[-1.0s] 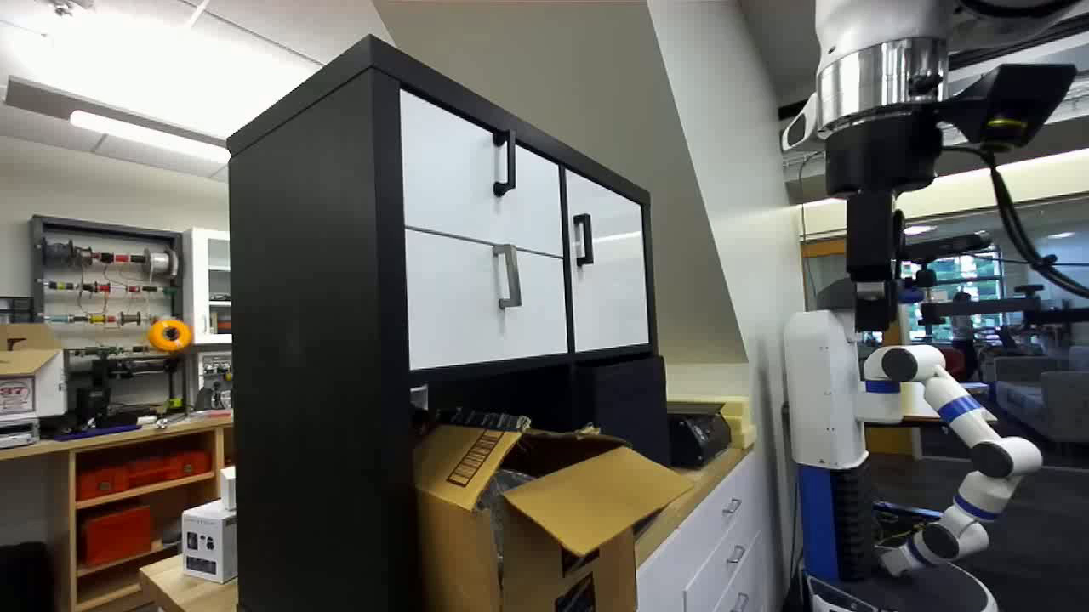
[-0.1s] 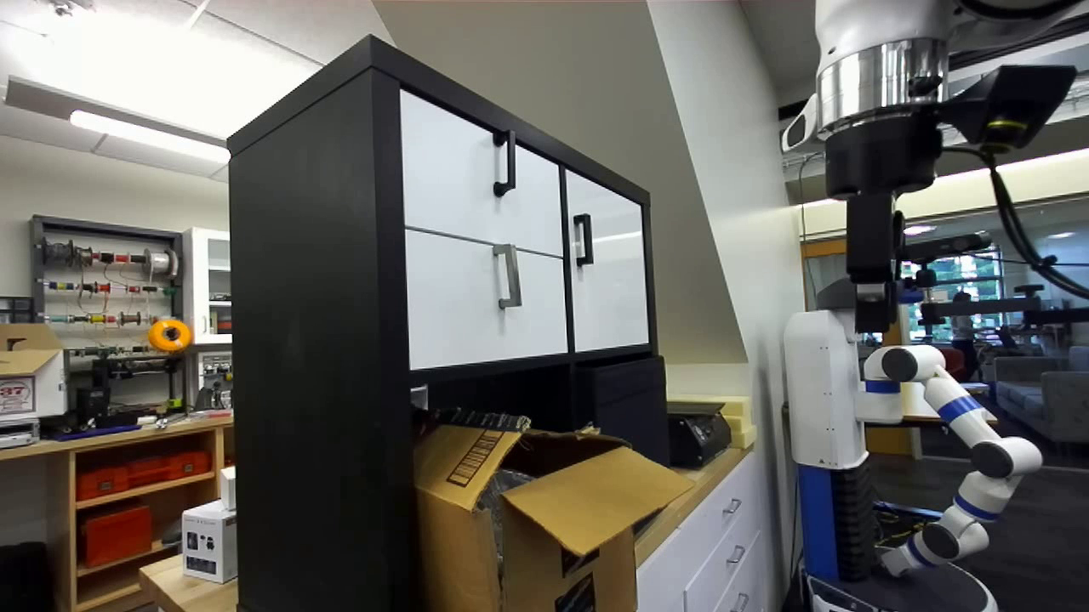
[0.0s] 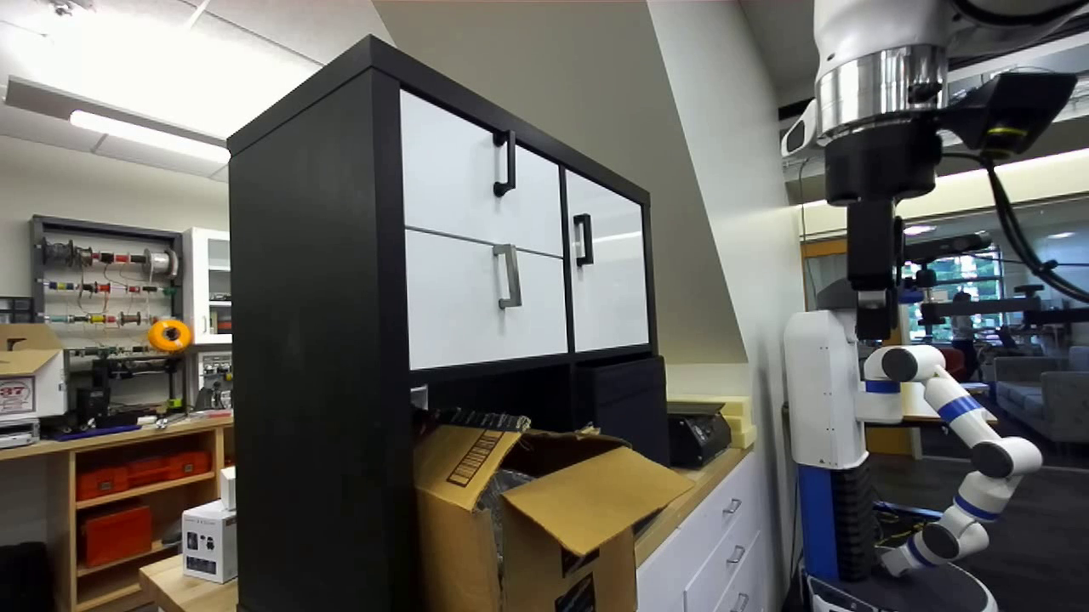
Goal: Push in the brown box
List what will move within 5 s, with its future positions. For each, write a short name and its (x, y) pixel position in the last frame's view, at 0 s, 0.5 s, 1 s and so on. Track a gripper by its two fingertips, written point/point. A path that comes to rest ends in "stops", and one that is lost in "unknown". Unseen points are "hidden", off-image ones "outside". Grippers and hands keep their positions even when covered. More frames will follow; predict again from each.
brown cardboard box: (526, 530) (526, 530) (526, 530) (526, 530) (526, 530) (526, 530) (526, 530) (525, 530) (523, 530) (512, 528) (500, 524)
gripper: (880, 329)/(872, 339) (883, 398)/(879, 423) (866, 443)/(860, 473) (844, 483)/(839, 520) (806, 524)/(795, 566) (729, 530)/(708, 572) (669, 533)/(644, 566) (629, 583)/(616, 597) (582, 583)/(582, 584) (572, 572)/(572, 573) (560, 560)/(559, 560)

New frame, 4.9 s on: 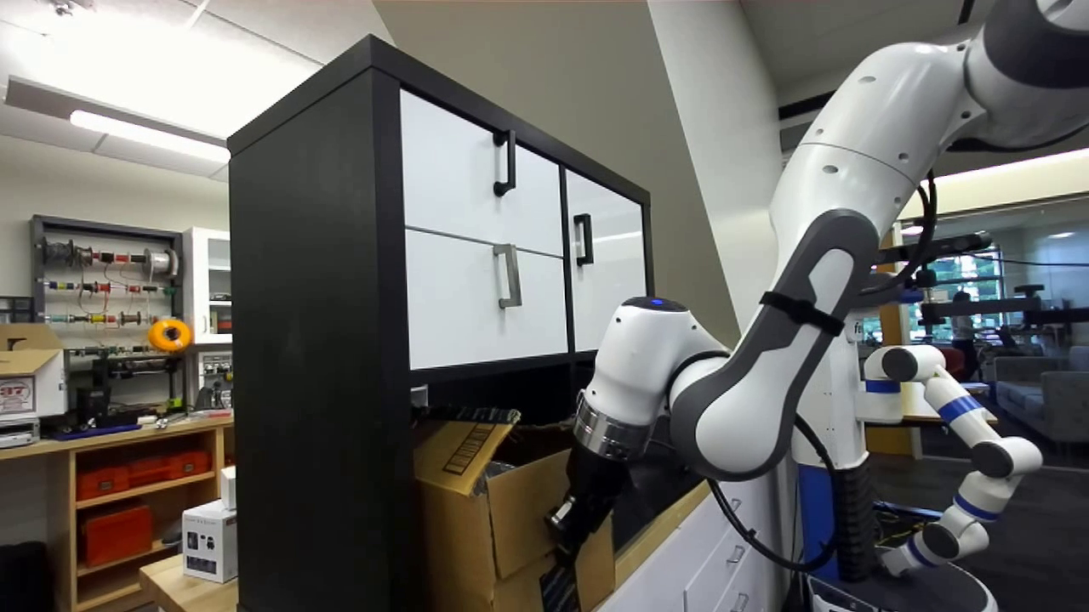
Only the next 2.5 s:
gripper: (564, 563)/(564, 563) (545, 554)/(544, 555) (542, 548)/(542, 548) (570, 518)/(557, 525) (658, 471)/(630, 491) (729, 436)/(701, 462)

